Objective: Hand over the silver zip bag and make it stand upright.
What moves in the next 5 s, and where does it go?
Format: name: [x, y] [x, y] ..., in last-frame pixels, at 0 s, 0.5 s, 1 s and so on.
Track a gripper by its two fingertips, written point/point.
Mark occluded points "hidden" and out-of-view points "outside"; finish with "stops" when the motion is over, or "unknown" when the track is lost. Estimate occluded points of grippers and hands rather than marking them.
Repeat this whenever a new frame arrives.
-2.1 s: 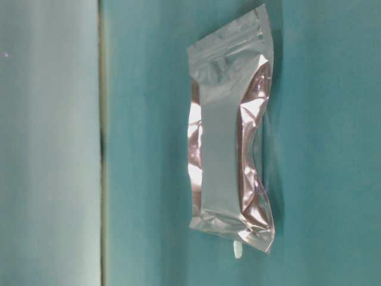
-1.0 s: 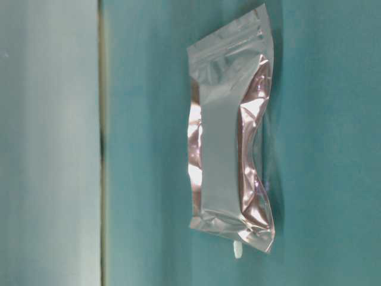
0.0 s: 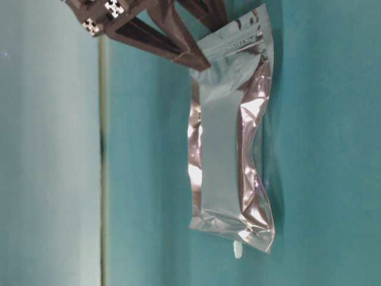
silver zip bag: [229, 136] [231, 141] [218, 143] [157, 106] [120, 81] [108, 89] [98, 106] [106, 122] [113, 127] [115, 128] [117, 128]
left gripper: [207, 68]/[224, 33] [208, 94]/[220, 55] [193, 88]/[198, 75] [101, 81]/[104, 74] [47, 80]/[48, 75] [32, 96]/[34, 92] [27, 119]/[29, 115] [49, 137]/[51, 133] [61, 143]/[63, 140] [65, 145]/[66, 142] [69, 147]/[69, 144]

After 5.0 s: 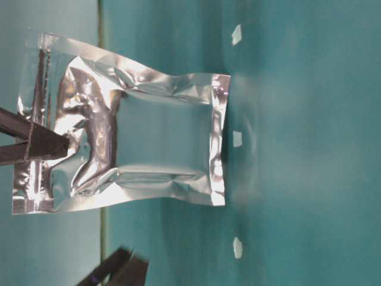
left gripper: [68, 147]/[69, 144] [71, 149]/[72, 145] [72, 151]/[73, 147] [73, 151]/[74, 148] [72, 156]/[73, 152] [59, 143]/[61, 142] [39, 116]/[42, 121] outside outside outside outside
right gripper: [142, 259]/[126, 249] [174, 186]/[154, 186] [186, 123]/[165, 134] [187, 120]/[172, 129] [187, 121]/[179, 127] [187, 122]/[182, 127] [188, 122]/[184, 127] [188, 124]/[184, 128] stops

